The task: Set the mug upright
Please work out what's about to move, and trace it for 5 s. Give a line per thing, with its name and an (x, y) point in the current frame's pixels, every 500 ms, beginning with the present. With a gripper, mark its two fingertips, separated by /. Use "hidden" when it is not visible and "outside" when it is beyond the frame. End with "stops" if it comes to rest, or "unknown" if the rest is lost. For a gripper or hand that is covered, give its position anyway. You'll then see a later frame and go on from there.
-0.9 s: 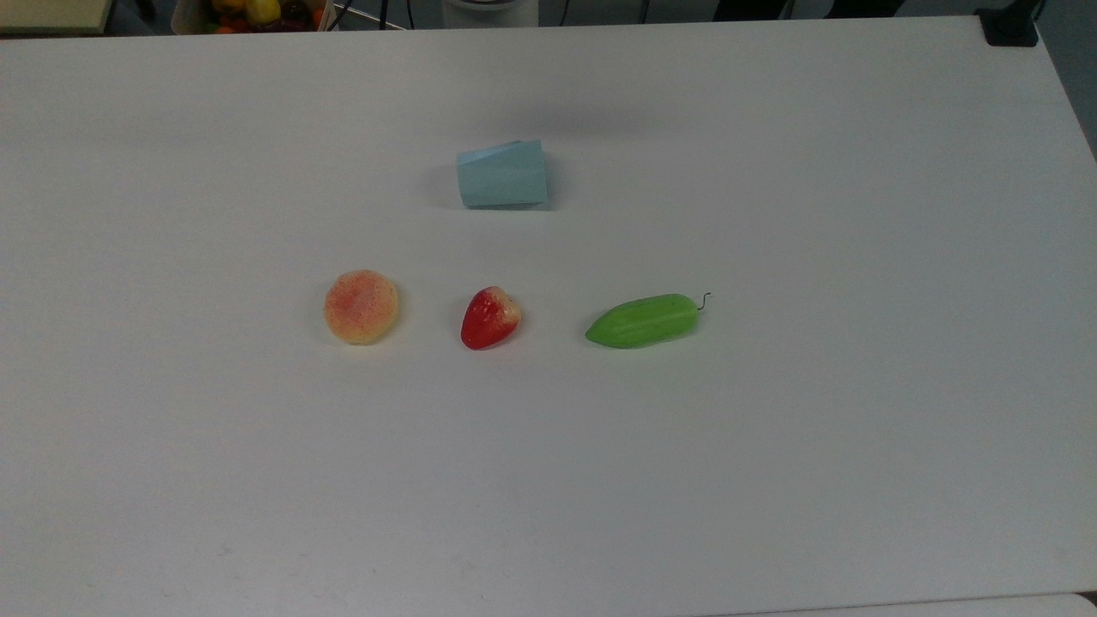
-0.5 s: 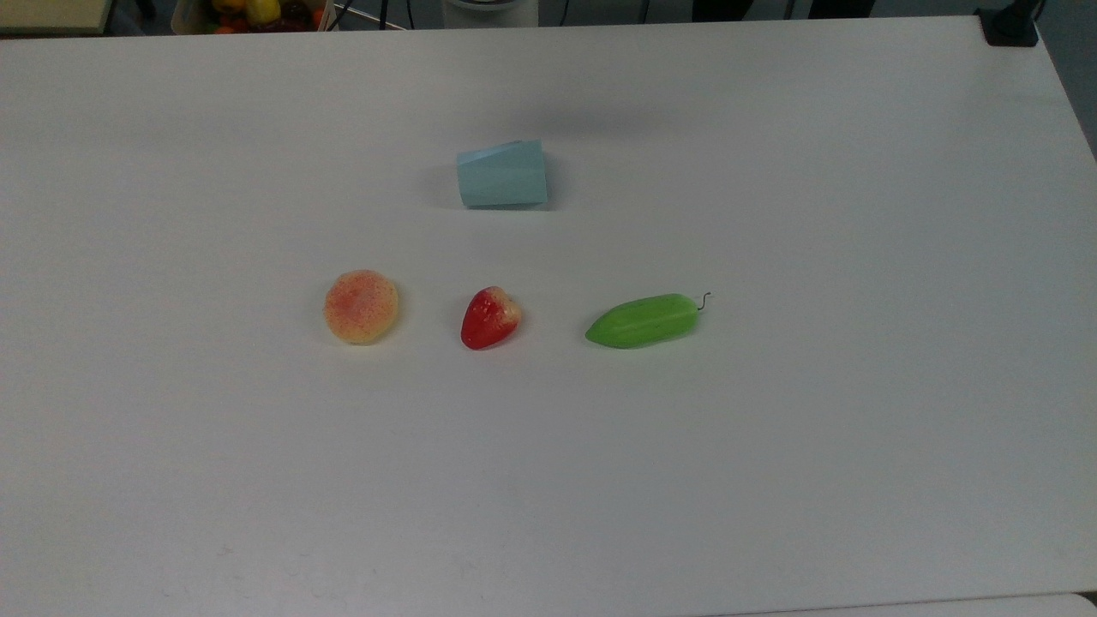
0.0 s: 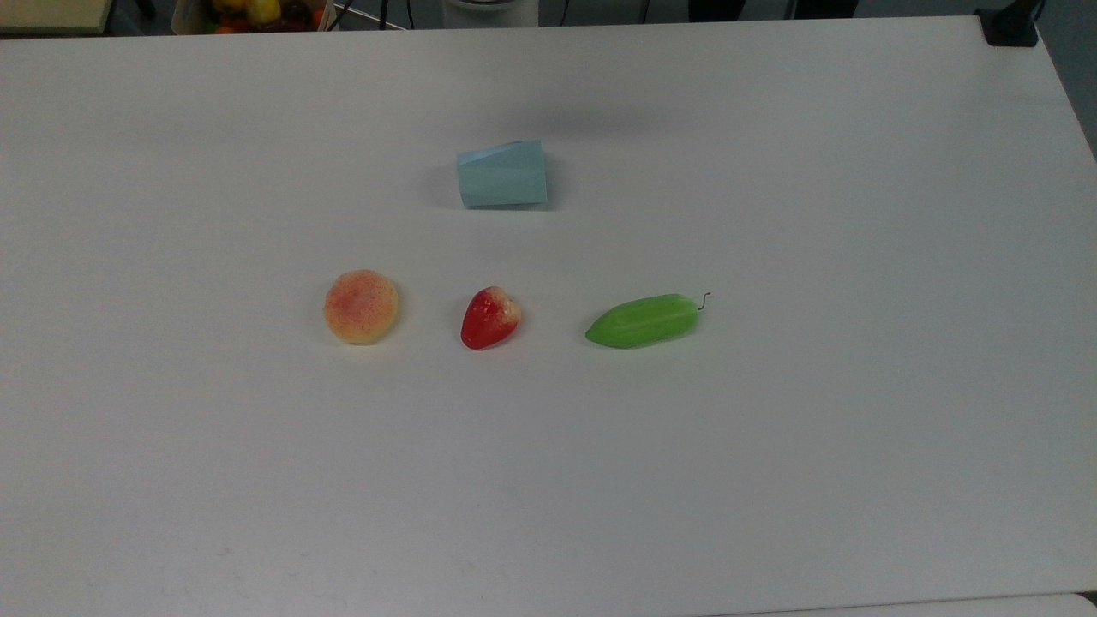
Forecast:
light blue faceted mug: (502, 175) (502, 175) (502, 175) (502, 175) (502, 175) (502, 175) (502, 175) (501, 171) (515, 162) (531, 148) (513, 141)
gripper: outside outside outside (536, 15)/(620, 36) (548, 83)/(617, 108) (520, 126)/(581, 152) (489, 144)/(546, 169) (477, 156)/(506, 169) (479, 157)/(489, 162) (506, 140)/(513, 142) (484, 124)/(492, 123)

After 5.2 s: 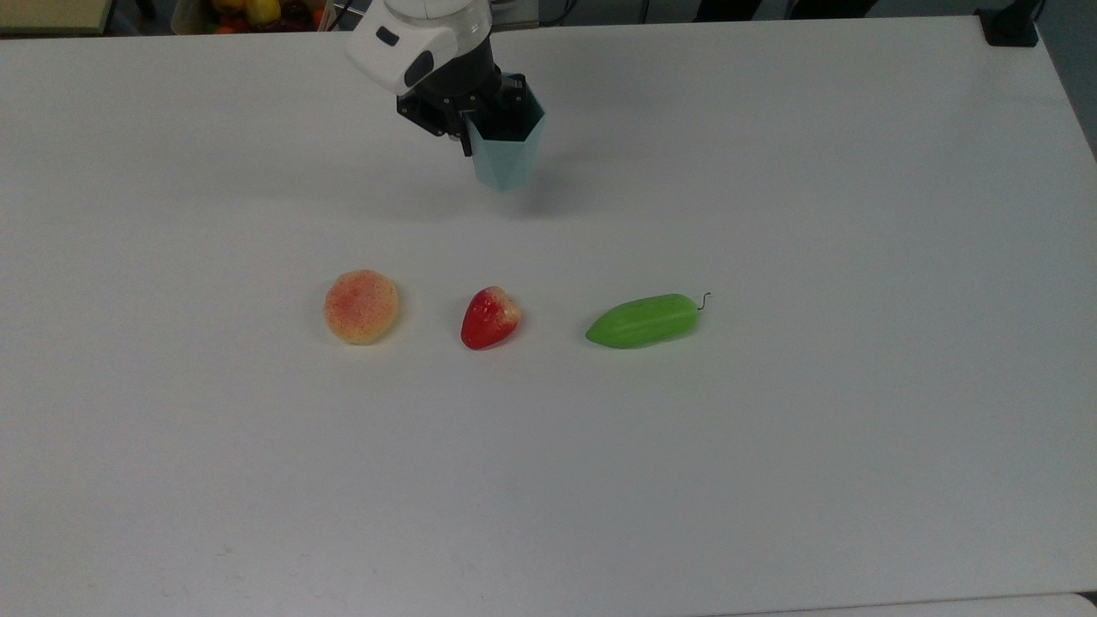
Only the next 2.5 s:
light blue faceted mug: (504, 137) (499, 181) (499, 191) stops
gripper: (470, 147)/(478, 146) (465, 199)/(473, 197) (462, 207)/(477, 204) (430, 194)/(503, 184) (416, 50)/(510, 53) outside

